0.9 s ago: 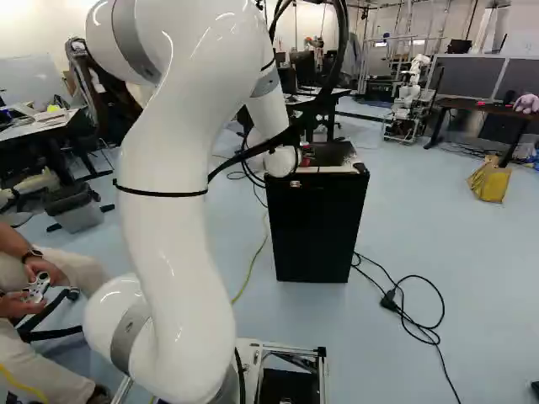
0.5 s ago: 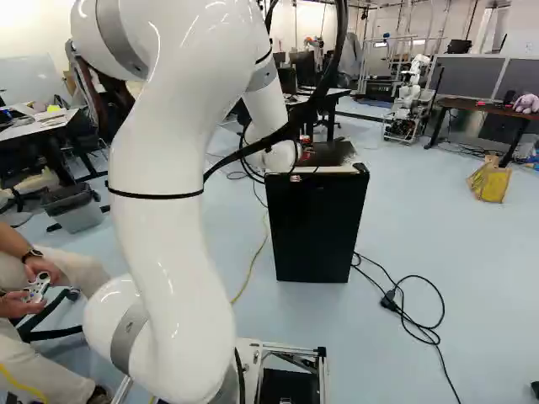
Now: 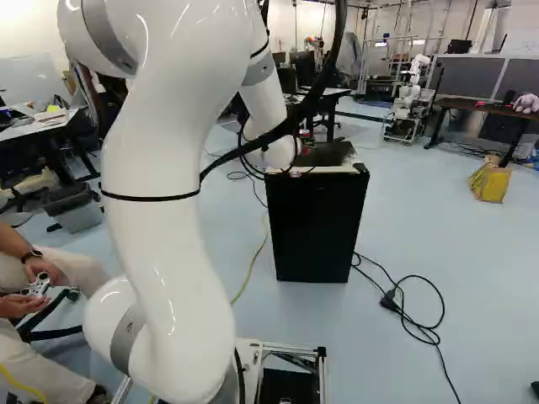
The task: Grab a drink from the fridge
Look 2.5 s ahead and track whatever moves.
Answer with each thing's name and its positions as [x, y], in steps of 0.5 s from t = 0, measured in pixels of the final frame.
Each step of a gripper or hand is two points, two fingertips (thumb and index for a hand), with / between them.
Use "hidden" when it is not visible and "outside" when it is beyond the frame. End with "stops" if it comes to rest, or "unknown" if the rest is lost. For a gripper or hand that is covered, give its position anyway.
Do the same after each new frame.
red drink can: [304, 142] [298, 147] [292, 151] [284, 157] [270, 169] [259, 179]
robot gripper: [296, 141]/[312, 143] [291, 146]/[307, 148] [285, 150]/[301, 152] [277, 156]/[294, 158] [263, 168]/[280, 170] [251, 177]/[269, 179]
human hand on the right: [33, 281]/[52, 284] [23, 293]/[41, 293] [12, 305]/[31, 302] [4, 315]/[22, 309] outside outside

